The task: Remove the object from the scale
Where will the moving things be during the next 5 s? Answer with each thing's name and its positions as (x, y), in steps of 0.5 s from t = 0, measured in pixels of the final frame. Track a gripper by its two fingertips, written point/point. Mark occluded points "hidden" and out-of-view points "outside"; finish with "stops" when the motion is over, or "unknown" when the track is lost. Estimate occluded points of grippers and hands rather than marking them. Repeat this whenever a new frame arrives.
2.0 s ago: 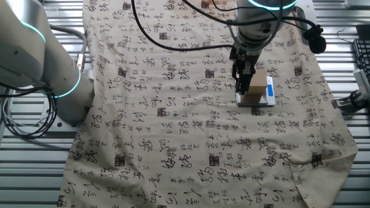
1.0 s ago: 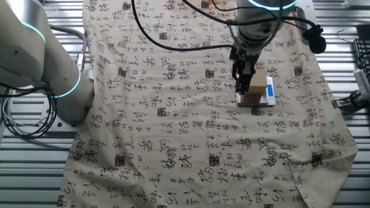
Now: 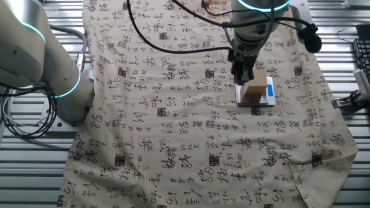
gripper: (236, 71)/(237, 84) (236, 77)/(236, 78) (236, 78)/(236, 78) (236, 78)/(236, 78) (236, 78)/(236, 78) (241, 77)/(241, 77) (251, 76)/(251, 76) (251, 76)/(251, 76) (251, 74)/(251, 78) (252, 72)/(253, 85) (259, 62)/(259, 89)

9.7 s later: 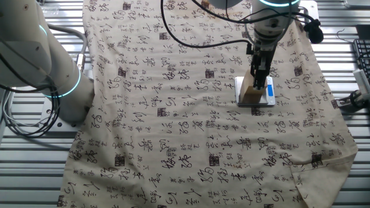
gripper: (257, 63)/(256, 88) (257, 63)/(256, 88) (257, 62)/(258, 89) (256, 62)/(258, 89) (256, 63)/(257, 89) (257, 63)/(257, 89) (259, 65)/(258, 91) (260, 63)/(258, 89) (260, 64)/(259, 90) (260, 69)/(259, 90) (260, 70)/(259, 90)

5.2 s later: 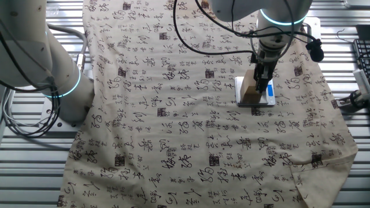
wooden block: (254, 84) (254, 84) (254, 84) (255, 82) (255, 80) (255, 77) (256, 73) (257, 68) (258, 64) (258, 60) (257, 57)
gripper: (260, 70)/(259, 90) (260, 73)/(259, 88) (260, 73)/(258, 88) (260, 73)/(259, 88) (260, 71)/(259, 86) (261, 67)/(260, 82) (260, 64)/(259, 79) (263, 59)/(262, 74) (264, 55)/(263, 70) (264, 51)/(264, 66) (262, 47)/(262, 62)

